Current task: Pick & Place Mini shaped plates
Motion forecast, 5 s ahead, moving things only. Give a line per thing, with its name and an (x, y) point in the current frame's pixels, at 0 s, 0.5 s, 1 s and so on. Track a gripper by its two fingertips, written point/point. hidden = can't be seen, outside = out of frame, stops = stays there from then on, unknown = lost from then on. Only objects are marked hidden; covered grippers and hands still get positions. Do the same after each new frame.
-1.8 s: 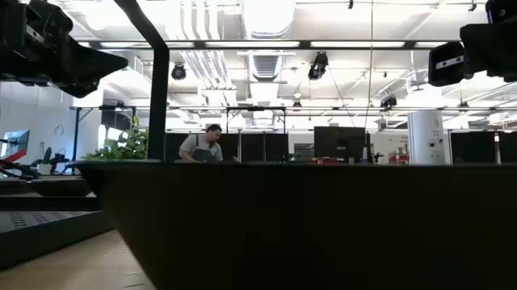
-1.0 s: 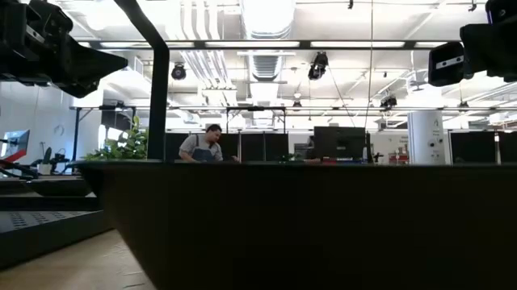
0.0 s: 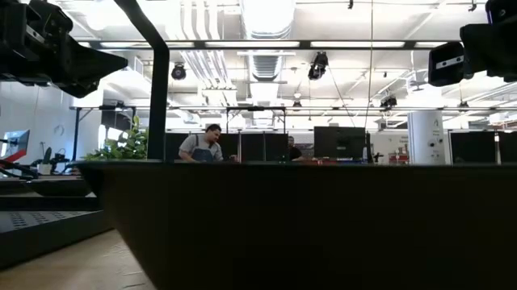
robot's right gripper: (465, 31)/(465, 31) (465, 31)/(465, 31) (465, 31)/(465, 31) outside (416, 17)/(416, 17) (389, 45)/(389, 46) (373, 62)/(373, 62) (363, 85)/(363, 85) (364, 118)/(364, 118) (361, 134)/(365, 135) (360, 159)/(368, 160)

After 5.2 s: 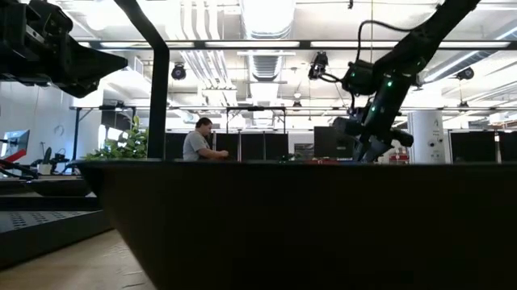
black square mini plate: hidden hidden hidden (326, 145) (322, 115) (319, 108) (312, 102) (306, 96) (301, 91) (298, 86) (296, 84)
robot's left gripper: (125, 74)/(125, 74) (125, 74)/(125, 74) (125, 74)/(125, 74) (125, 74)/(125, 74) (125, 74)/(125, 74) (125, 73)/(125, 73) (128, 50)/(128, 50) (160, 40)/(160, 40) (204, 30)/(205, 29) (237, 35)/(241, 35) (264, 49)/(269, 49)
robot's right gripper: (354, 166)/(362, 167) (353, 178)/(361, 179) (348, 181)/(348, 181) (341, 142)/(341, 142) (337, 117)/(337, 117) (333, 111)/(333, 111) (333, 109)/(333, 109) (320, 101)/(320, 101) (313, 97)/(313, 97) (308, 90)/(308, 90) (307, 88)/(307, 88)

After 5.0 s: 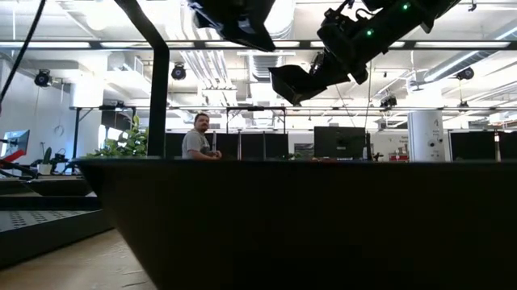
black square mini plate: (296, 84) (296, 83) (295, 81) (294, 79) (294, 78) (293, 77) (292, 78) (291, 78) (286, 78) (282, 78) (266, 72)
robot's left gripper: (264, 49)/(269, 49) (268, 61)/(274, 61) (268, 65)/(273, 65) (270, 49)/(276, 49) (270, 59)/(275, 59) (265, 64)/(270, 65) (266, 69)/(271, 70) (268, 72)/(268, 72) (267, 74)/(267, 74) (266, 74)/(266, 74) (241, 65)/(241, 65)
robot's right gripper: (307, 88)/(307, 88) (306, 87)/(306, 87) (305, 85)/(305, 85) (305, 84)/(305, 84) (303, 82)/(303, 82) (303, 82)/(303, 82) (303, 82)/(303, 82) (303, 82)/(303, 82) (303, 83)/(304, 83) (298, 71)/(302, 75) (310, 47)/(312, 53)

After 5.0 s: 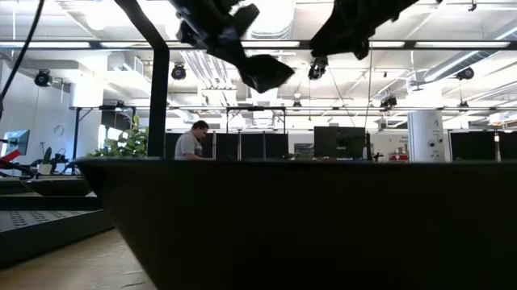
black square mini plate: (266, 72) (204, 56) (114, 57) (41, 69) (18, 80) hidden hidden hidden hidden hidden hidden
robot's left gripper: (241, 65)/(241, 65) (184, 50)/(184, 50) (117, 56)/(117, 56) (55, 65)/(55, 65) outside outside outside outside outside outside outside
robot's right gripper: (310, 47)/(312, 53) (324, 14)/(325, 23) (330, 3)/(329, 13) stops

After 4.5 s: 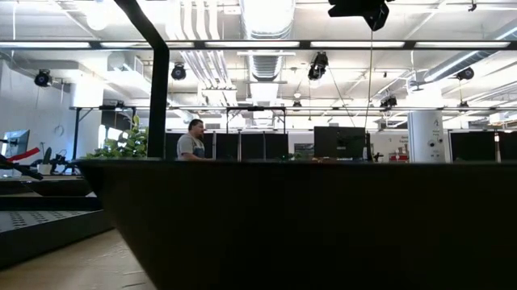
robot's left gripper: outside outside outside outside outside outside outside outside outside outside (68, 84)/(64, 78)

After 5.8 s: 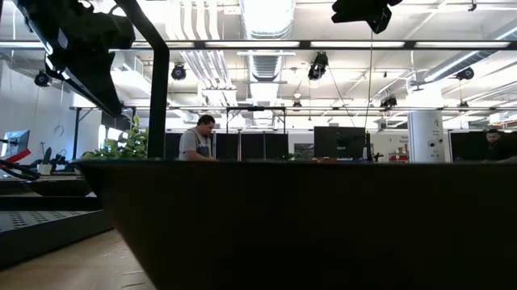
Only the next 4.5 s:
black round mini plate: (61, 188) (61, 188) (61, 188) (61, 188) (61, 188) (59, 189) (61, 186) (62, 180) (55, 169) (32, 160)
robot's left gripper: (117, 113)/(119, 111) (88, 143)/(91, 143) (85, 162)/(88, 163) (84, 171)/(87, 172) (81, 178)/(84, 179) (77, 184)/(80, 186) (77, 184)/(77, 184) (89, 168)/(89, 168) (76, 158)/(76, 158) (43, 140)/(43, 140)

